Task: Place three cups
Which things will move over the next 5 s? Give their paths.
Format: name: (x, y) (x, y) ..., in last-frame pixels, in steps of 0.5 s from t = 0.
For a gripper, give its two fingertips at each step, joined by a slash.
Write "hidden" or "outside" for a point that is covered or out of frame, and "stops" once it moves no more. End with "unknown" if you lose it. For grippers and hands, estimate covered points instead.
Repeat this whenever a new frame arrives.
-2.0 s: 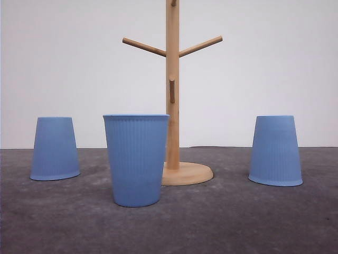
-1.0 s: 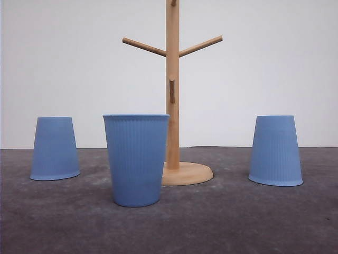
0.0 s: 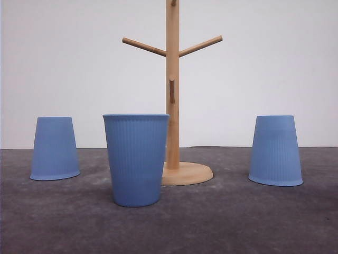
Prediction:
blue ribbed cup: (55, 149) (55, 149) (55, 149) (56, 148) (58, 146) (59, 148) (59, 148) (59, 146) (56, 135) (67, 70) (79, 31)
left gripper: outside outside (57, 95)/(7, 108) (70, 117)/(23, 130) (82, 137)/(37, 147) (82, 142)/(38, 149) (86, 146)/(41, 154) (79, 143)/(43, 148) (77, 131)/(40, 137) (84, 57)/(48, 80) (90, 13)/(71, 48)

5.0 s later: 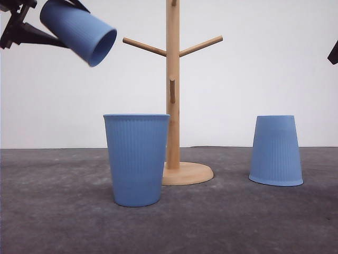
blue ribbed cup: (79, 31) (104, 35) (127, 53) (134, 56) (131, 60) stops
blue ribbed cup: (276, 151) (276, 151) (276, 151) (276, 151) (276, 151) (276, 151) (276, 151) (276, 151) (276, 151) (274, 150) (266, 119)
left gripper: (90, 13)/(71, 48) (115, 17)/(98, 52) (137, 35)/(120, 70) (145, 38)/(126, 75) (143, 39)/(115, 84) (119, 17)/(80, 65) (41, 38)/(0, 66) (13, 47)/(0, 66) (13, 47)/(0, 66) (7, 52)/(0, 71) (7, 52)/(0, 71)
right gripper: (330, 61)/(337, 78) (330, 61)/(337, 78) (330, 61)/(337, 78) (330, 62)/(337, 78) (332, 64)/(337, 80) (332, 64)/(337, 80) (329, 65)/(337, 81) (301, 80)/(337, 95) (253, 121)/(299, 130) (247, 152)/(290, 155) (243, 114)/(278, 129)

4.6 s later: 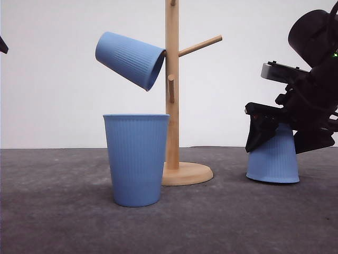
blue ribbed cup: (274, 150) (264, 111) (255, 72) (244, 44) (221, 52) (214, 56) stops
left gripper: (7, 52)/(0, 71) (7, 52)/(0, 71) (7, 52)/(0, 71) (7, 52)/(0, 71) (7, 52)/(0, 71) (7, 52)/(0, 71) (8, 52)/(0, 72) (12, 54)/(0, 76) (50, 74)/(2, 109) (118, 101)/(64, 130) (124, 142)/(103, 161)
right gripper: (247, 152)/(290, 155) (242, 105)/(274, 122) (237, 58)/(258, 89) (229, 26)/(243, 66) (206, 35)/(222, 73) (198, 38)/(216, 78) (201, 39)/(219, 84) (224, 47)/(248, 100) (278, 97)/(323, 134) (310, 102)/(337, 138) (312, 99)/(337, 140)

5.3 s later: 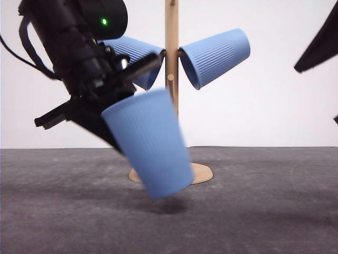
blue ribbed cup: (151, 142) (199, 67) (277, 26) (283, 33) (274, 31) (238, 33) (188, 54) (174, 79) (173, 84) (167, 92) (171, 97)
left gripper: (136, 139)/(125, 156) (186, 90)/(174, 107) (253, 48)/(248, 69) (258, 26)/(243, 75) (171, 12)/(172, 66) (87, 3)/(94, 37) outside outside outside outside outside
right gripper: (296, 70)/(335, 120) (264, 11)/(281, 86) (263, 0)/(265, 84) (269, 5)/(275, 93) (264, 3)/(270, 95) (219, 0)/(229, 86) (175, 12)/(168, 84) (170, 39)/(153, 105) (168, 48)/(153, 107) (161, 58)/(148, 111) (159, 61)/(152, 115)

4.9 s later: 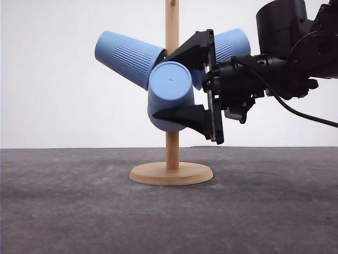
left gripper: outside outside outside (21, 10)/(0, 37) (11, 19)/(0, 47) outside outside outside outside outside outside
right gripper: (161, 62)/(152, 115) (151, 59)/(150, 114) (201, 54)/(205, 105) (251, 49)/(259, 97) (298, 67)/(315, 104) outside outside outside outside outside outside

